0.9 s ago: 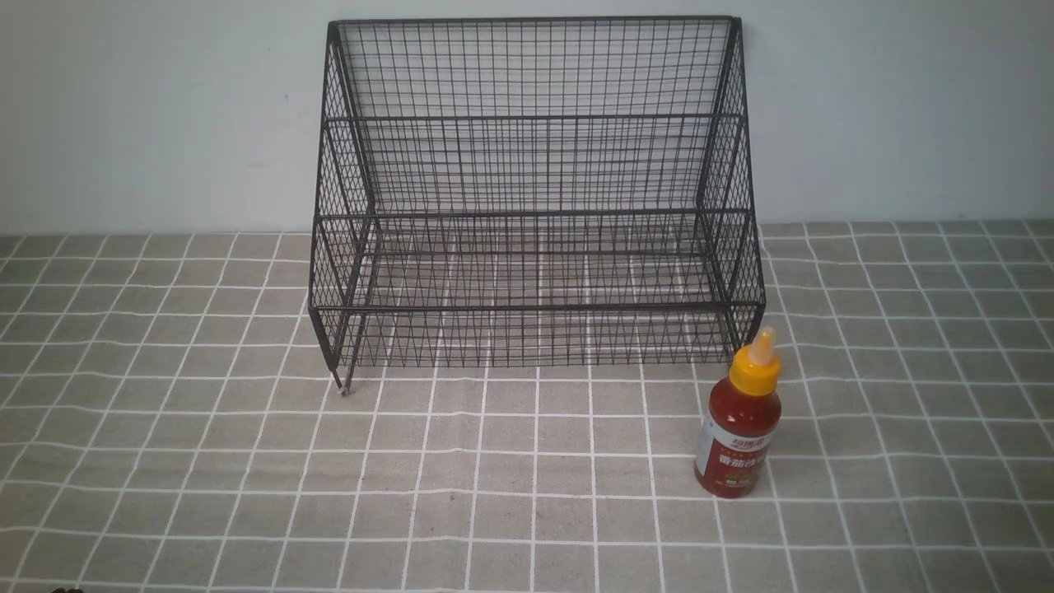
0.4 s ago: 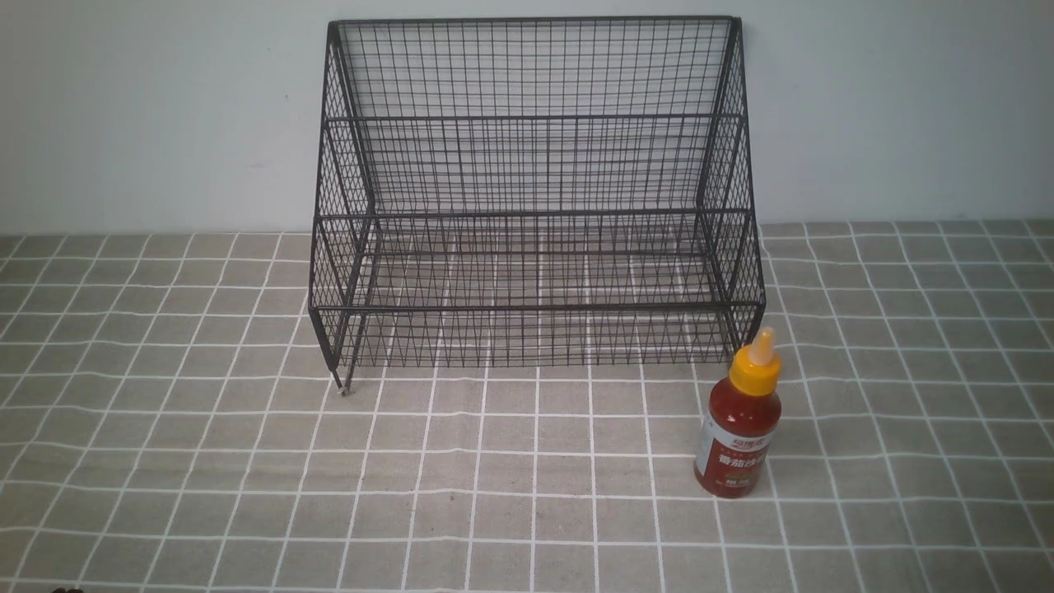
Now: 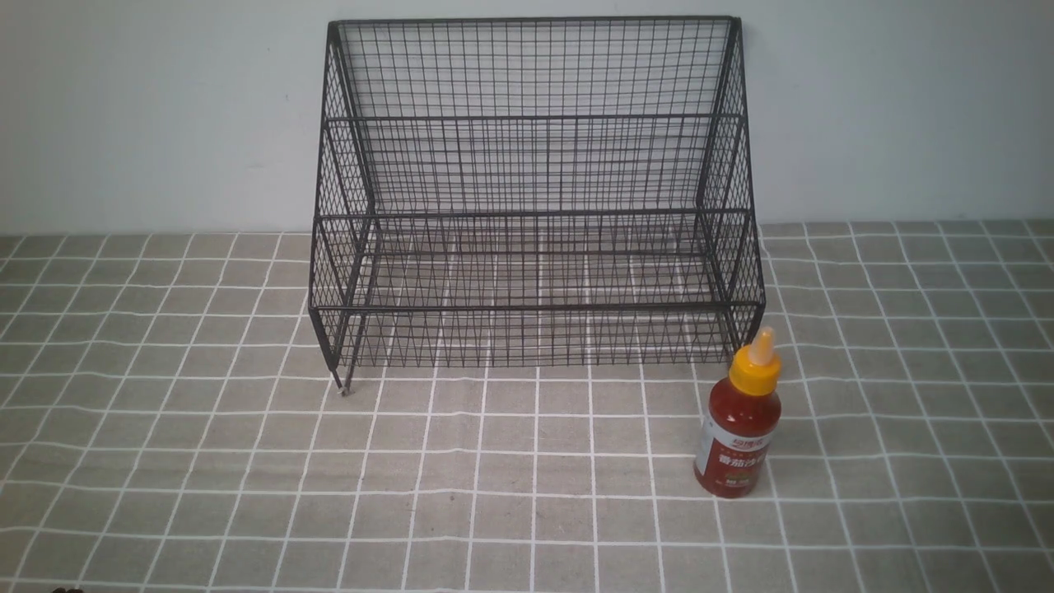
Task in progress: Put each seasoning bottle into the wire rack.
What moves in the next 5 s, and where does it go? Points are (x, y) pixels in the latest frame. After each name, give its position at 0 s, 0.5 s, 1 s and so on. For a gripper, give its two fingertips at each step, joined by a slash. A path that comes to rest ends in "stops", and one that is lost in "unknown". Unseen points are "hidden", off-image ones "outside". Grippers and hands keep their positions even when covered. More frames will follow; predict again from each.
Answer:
red sauce bottle with yellow cap: (739, 423) (739, 423) (739, 423) (739, 423) (753, 398) (767, 373) (765, 282) (711, 235) (680, 276) stops
robot's right gripper: outside outside outside (872, 304)/(877, 304) (733, 344)/(811, 322) (730, 383)/(766, 373) (761, 206)/(803, 193) (676, 154)/(713, 142) (653, 243)/(687, 232) (680, 92)/(762, 72) outside

